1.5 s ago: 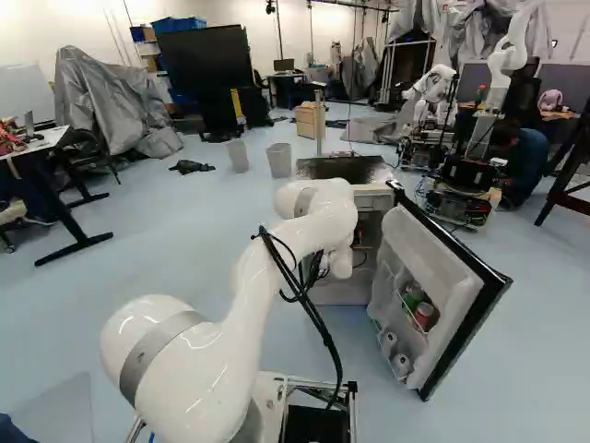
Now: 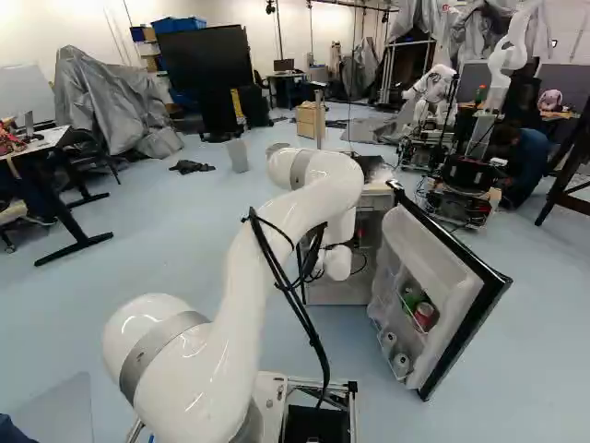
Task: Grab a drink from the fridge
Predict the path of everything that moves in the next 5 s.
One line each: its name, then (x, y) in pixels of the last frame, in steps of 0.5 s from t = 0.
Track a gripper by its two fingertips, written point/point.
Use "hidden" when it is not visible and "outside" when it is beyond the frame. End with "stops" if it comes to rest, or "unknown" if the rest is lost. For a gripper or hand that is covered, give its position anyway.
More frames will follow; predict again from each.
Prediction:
red soda can: hidden hidden (340, 233) (339, 231) (337, 229) (336, 226) (336, 222) (336, 216) (334, 206) (334, 195) (334, 183)
robot gripper: (336, 236)/(348, 236) (335, 235)/(348, 235) (334, 234)/(348, 234) (332, 233)/(347, 233) (330, 231)/(345, 231) (329, 228)/(344, 228) (328, 224)/(344, 224) (327, 218)/(344, 218) (326, 207)/(343, 207) (325, 197)/(343, 197) (325, 185)/(342, 185)

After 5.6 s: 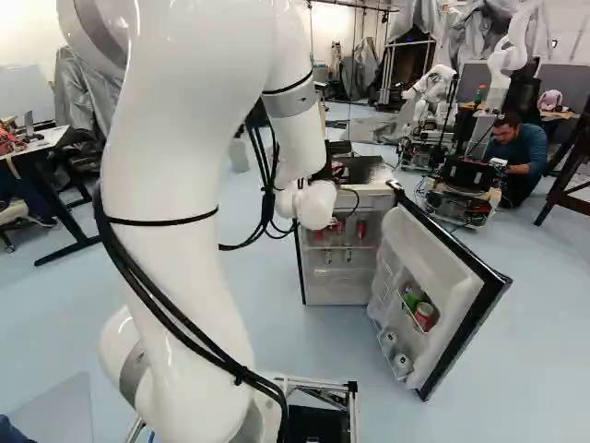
robot gripper: (325, 174)/(342, 174) (325, 172)/(341, 172) (325, 172)/(341, 172) (323, 172)/(344, 172) (315, 172)/(352, 172) (313, 173)/(355, 173) (319, 174)/(363, 174) (329, 174)/(374, 175) (348, 175)/(393, 185) (368, 176)/(412, 195) (389, 178)/(432, 205)

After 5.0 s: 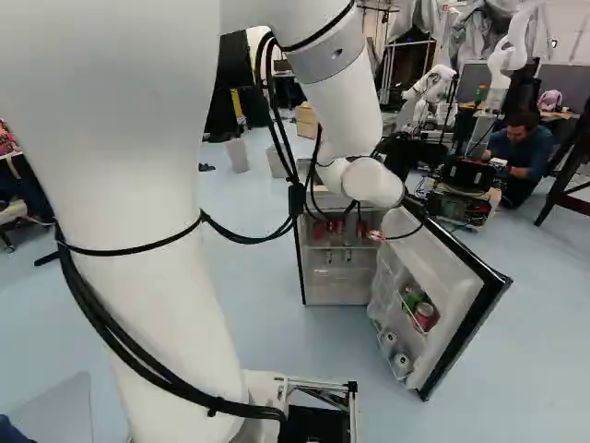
robot gripper: (389, 178)/(432, 205) (408, 181)/(450, 215) (425, 185)/(465, 223) (437, 191)/(477, 230) (445, 198)/(486, 238) (448, 203)/(484, 243) (447, 207)/(481, 247) (445, 211)/(478, 252) (443, 212)/(476, 254) (439, 214)/(472, 254) (434, 216)/(466, 257)

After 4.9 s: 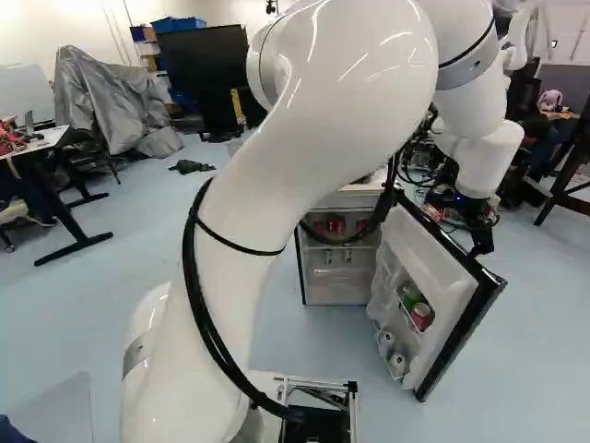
black mini fridge door: (429, 293) (424, 293) (419, 294) (402, 294) (388, 293) (382, 292) (378, 291) (374, 290) stops
robot gripper: (435, 215)/(467, 257) (430, 218)/(463, 259) (424, 220)/(457, 262) (416, 222)/(446, 263) (409, 225)/(435, 265) (408, 226)/(435, 264) (409, 225)/(436, 263) (410, 224)/(438, 262) (414, 227)/(442, 265) (411, 232)/(437, 270) (408, 239)/(433, 277)

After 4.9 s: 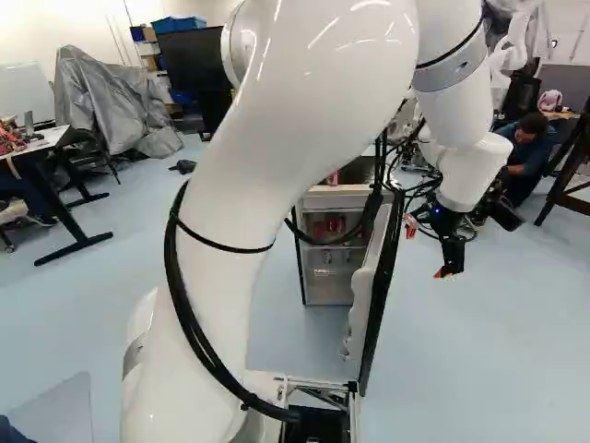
black mini fridge door: (373, 290) (373, 290) (366, 288) (358, 283) (354, 279) (351, 273) (347, 264) (345, 259) (344, 254) stops
robot gripper: (408, 238)/(434, 277) (405, 241)/(430, 280) (396, 240)/(420, 279) (388, 240)/(411, 277) (375, 237)/(399, 271) (362, 234)/(387, 266) (350, 230)/(375, 259) (338, 226)/(364, 253) (327, 222)/(353, 246) (319, 224)/(347, 246) (318, 234)/(352, 251)

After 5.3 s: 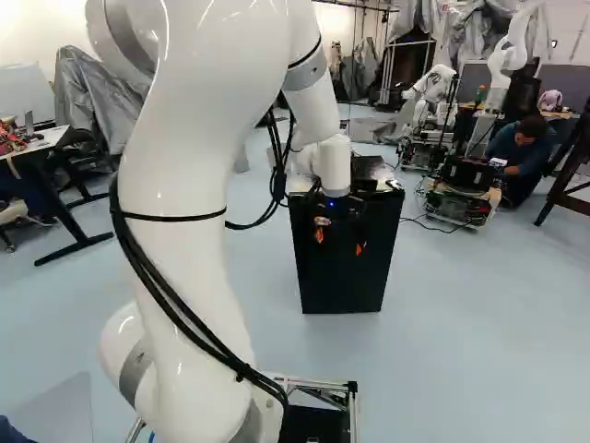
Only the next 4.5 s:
robot gripper: (320, 243)/(358, 255) (330, 245)/(370, 248) (329, 237)/(368, 237) (325, 235)/(363, 235) (319, 233)/(357, 231) (315, 231)/(352, 228) (312, 228)/(348, 225) (309, 226)/(345, 222) (307, 223)/(342, 219) (305, 222)/(341, 218)

